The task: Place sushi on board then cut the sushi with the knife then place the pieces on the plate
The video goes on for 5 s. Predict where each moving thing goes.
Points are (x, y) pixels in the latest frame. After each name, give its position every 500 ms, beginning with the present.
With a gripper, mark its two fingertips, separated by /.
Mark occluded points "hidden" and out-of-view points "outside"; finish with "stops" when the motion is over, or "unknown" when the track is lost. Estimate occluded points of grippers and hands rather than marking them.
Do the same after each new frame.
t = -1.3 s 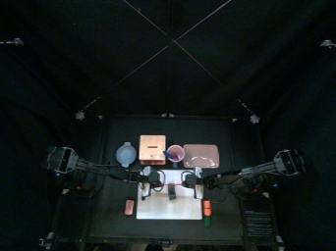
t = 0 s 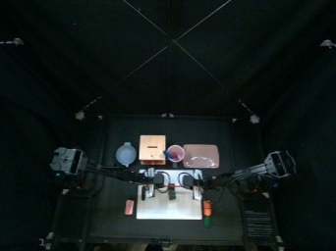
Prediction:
red knife: (173, 186) (172, 186) (172, 185) (172, 181) (173, 186) (173, 189) (173, 190) (172, 191) (172, 193) (171, 193) (171, 195)
robot's left gripper: (165, 184)/(165, 189) (165, 184)/(165, 189) (166, 184)/(165, 189) (165, 181)/(165, 186) (164, 186)/(163, 191) (164, 191)/(164, 196) (164, 192)/(164, 197) (165, 192)/(164, 198) (165, 193)/(164, 199) (163, 195)/(163, 200) (163, 197)/(162, 202)
robot's right gripper: (185, 187)/(185, 186) (185, 187)/(185, 185) (185, 187)/(185, 186) (185, 181)/(185, 180) (185, 184)/(185, 183) (185, 187)/(185, 186) (185, 188)/(185, 187) (185, 189)/(185, 188) (185, 193)/(185, 192) stops

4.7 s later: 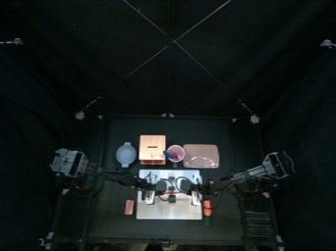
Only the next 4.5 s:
red knife: (171, 193) (172, 196) (172, 197) (171, 198) (171, 198) (171, 200) (171, 203) (179, 201) (191, 197) (199, 194)
robot's left gripper: (164, 194)/(163, 200) (163, 198)/(162, 203) (163, 198)/(162, 204) (163, 199)/(162, 204) (163, 199)/(162, 205) (163, 200)/(162, 205) (163, 204)/(162, 209) (163, 203)/(162, 211) (162, 195)/(159, 206) (162, 192)/(160, 202)
robot's right gripper: (185, 191)/(185, 190) (185, 196)/(185, 194) (185, 196)/(185, 195) (185, 196)/(185, 195) (185, 197)/(185, 196) (186, 199)/(186, 198) (186, 204)/(186, 203) (187, 203)/(187, 202) (199, 197)/(199, 196) (213, 196)/(213, 195)

